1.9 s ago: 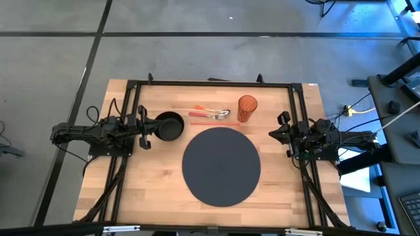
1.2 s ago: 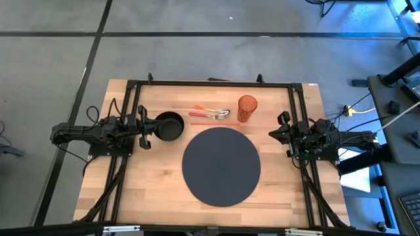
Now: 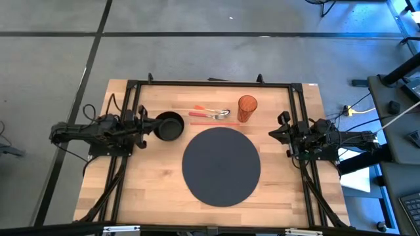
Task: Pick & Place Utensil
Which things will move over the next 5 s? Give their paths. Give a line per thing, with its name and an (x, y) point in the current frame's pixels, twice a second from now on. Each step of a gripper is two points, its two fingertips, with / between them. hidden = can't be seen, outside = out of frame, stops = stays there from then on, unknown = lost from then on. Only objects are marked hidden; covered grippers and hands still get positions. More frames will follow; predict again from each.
black bowl: (169, 127) (169, 127) (169, 127) (169, 127) (169, 127) (169, 127) (172, 127) (185, 129) (209, 144) (225, 162) (224, 164)
robot's left gripper: (162, 121)/(162, 121) (171, 124)/(171, 124) (173, 135)/(173, 137) (172, 137)/(174, 146) (171, 136)/(173, 146) (171, 133)/(174, 142) (172, 143)/(172, 143) (185, 146)/(185, 146) (207, 166)/(207, 166) (216, 179)/(216, 179) (215, 181)/(215, 181)

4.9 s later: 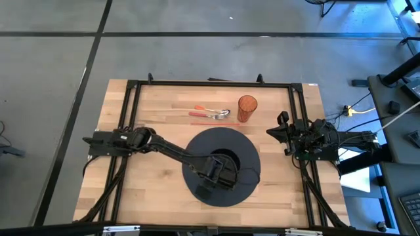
robot's left gripper: (216, 180)/(215, 181) (215, 180)/(215, 181) (214, 178)/(212, 182) (204, 165)/(202, 168) (174, 110)/(174, 110) (178, 128)/(178, 128) (166, 118)/(166, 118) (165, 125)/(165, 125) (164, 116)/(164, 117) (158, 112)/(158, 112) (158, 109)/(158, 109)
robot's right gripper: (267, 132)/(267, 131) (267, 132)/(267, 131) (267, 132)/(267, 131) (266, 134)/(266, 133) (266, 134)/(266, 133) (267, 136)/(266, 136) (267, 136)/(266, 136) (267, 136)/(267, 135) (268, 129)/(268, 128) (257, 111)/(257, 111) (257, 103)/(257, 101)

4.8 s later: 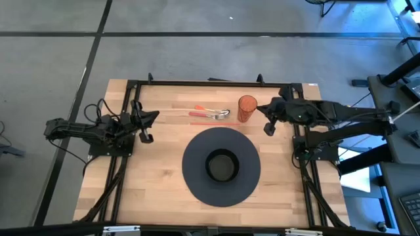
translucent orange cup: (247, 108) (247, 108) (247, 108) (247, 108) (247, 108) (247, 108) (248, 107) (252, 114) (256, 125) (258, 136) (251, 145)
robot's right gripper: (257, 107)/(257, 106) (254, 103)/(255, 99) (251, 109)/(251, 107) (251, 115)/(251, 105) (250, 117)/(250, 106) (250, 118)/(250, 108) (250, 115)/(250, 112) (252, 111)/(252, 111) (263, 131)/(263, 130) (261, 147)/(261, 146) (251, 154)/(251, 154)

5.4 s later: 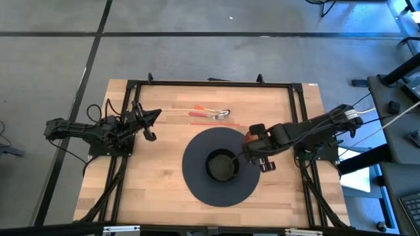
robot's left gripper: (161, 110)/(161, 110) (161, 110)/(161, 110) (161, 110)/(161, 110) (161, 110)/(161, 110) (161, 109)/(161, 110) (162, 110)/(162, 110) (162, 110)/(162, 110) (161, 109)/(161, 109) (161, 109)/(161, 109) (169, 100)/(169, 100) (193, 108)/(193, 109)
robot's right gripper: (254, 150)/(254, 150) (250, 149)/(250, 149) (251, 151)/(250, 148) (252, 150)/(251, 143) (257, 129)/(257, 122) (278, 127)/(278, 127) (270, 129)/(270, 129) (265, 132)/(265, 132) (264, 135)/(264, 135) (263, 131)/(263, 131) (262, 126)/(262, 125)

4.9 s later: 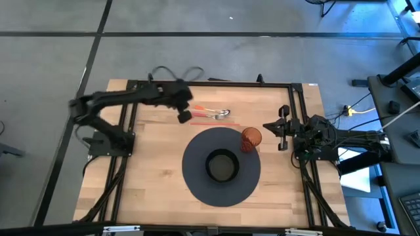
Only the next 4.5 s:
pink chopstick: (215, 124) (215, 124) (215, 124) (215, 124) (215, 124) (210, 117) (210, 113) (211, 111) (201, 108) (201, 126)
robot's left gripper: (190, 105)/(190, 105) (205, 111)/(205, 114) (209, 123)/(208, 130) (206, 121)/(205, 128) (203, 123)/(202, 128) (202, 123)/(202, 123) (198, 102)/(198, 102) (193, 104)/(193, 104) (190, 102)/(190, 102) (189, 117)/(189, 117)
robot's right gripper: (262, 126)/(262, 125) (263, 125)/(263, 125) (264, 124)/(264, 124) (262, 126)/(262, 126) (261, 127)/(261, 127) (261, 127)/(261, 127) (261, 130)/(261, 130) (261, 129)/(261, 129) (247, 124)/(247, 123) (218, 122)/(219, 112)

